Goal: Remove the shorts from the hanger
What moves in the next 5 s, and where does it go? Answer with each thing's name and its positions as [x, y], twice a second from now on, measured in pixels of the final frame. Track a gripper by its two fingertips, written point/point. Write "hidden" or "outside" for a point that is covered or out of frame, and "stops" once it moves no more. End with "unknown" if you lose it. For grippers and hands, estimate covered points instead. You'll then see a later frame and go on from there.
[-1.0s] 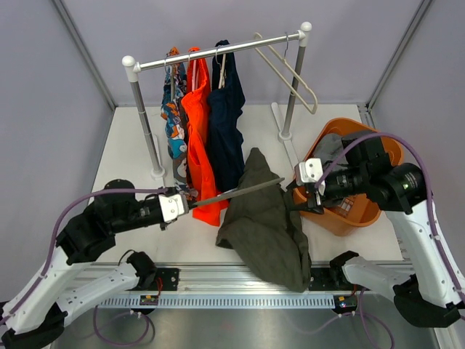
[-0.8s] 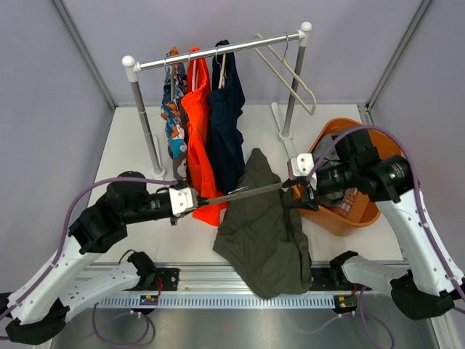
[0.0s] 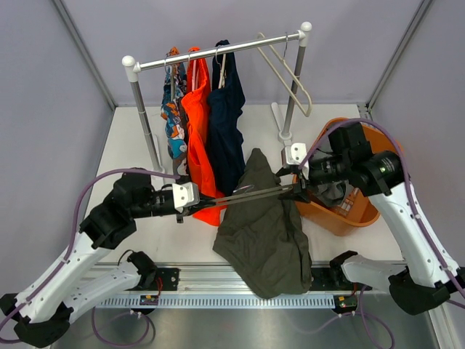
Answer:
grey hanger: [253, 195] [249, 193] [271, 178] [286, 145] [283, 113] [267, 94] [262, 70] [261, 77] [264, 80] [269, 74] [272, 77]
cream hanger: [285, 73] [285, 73] [284, 73] [284, 73] [284, 73] [282, 72] [282, 70] [288, 69] [296, 71] stops
bright orange shorts: [201, 140] [201, 140] [208, 136] [211, 133] stops
robot's left gripper: [216, 202]/[216, 202] [215, 190]/[217, 197] [176, 148]/[202, 169] [154, 154]/[183, 168] [155, 160]/[183, 174] [169, 164]/[195, 178] [179, 172]/[202, 184] [181, 172]/[204, 185] [184, 172]/[207, 185] [179, 177]/[201, 191] [163, 187]/[187, 199]
robot's right gripper: [278, 197]/[276, 176] [277, 191]/[277, 191] [303, 189]/[303, 188] [307, 169]/[307, 169] [307, 138]/[308, 138] [277, 110]/[278, 110] [268, 93]/[268, 93] [259, 113]/[283, 102] [278, 197]/[282, 169] [272, 237]/[260, 215] [267, 237]/[260, 225]

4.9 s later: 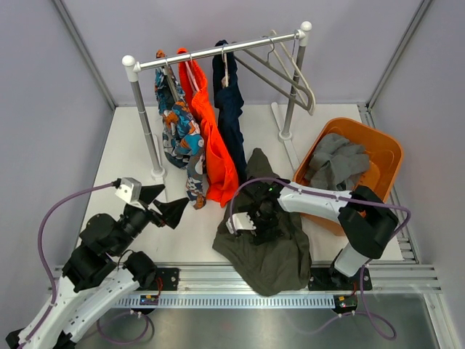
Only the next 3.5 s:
olive green shorts: [264, 228] [265, 241] [269, 185] [322, 151] [340, 171] [345, 180] stops
robot's left gripper: [165, 186]/[188, 197] [160, 187]/[184, 199] [158, 183]/[183, 196] [164, 177]/[189, 193] [164, 180]/[187, 197] [169, 180]/[191, 197] [171, 180]/[193, 196] [181, 177]/[203, 193]
robot's right gripper: [269, 239]/[258, 219] [260, 234]/[260, 234] [291, 174]/[291, 174] [351, 135]/[351, 135] [375, 150]/[375, 150] [351, 178]/[351, 178] [347, 146]/[372, 135] [299, 145]/[314, 124]

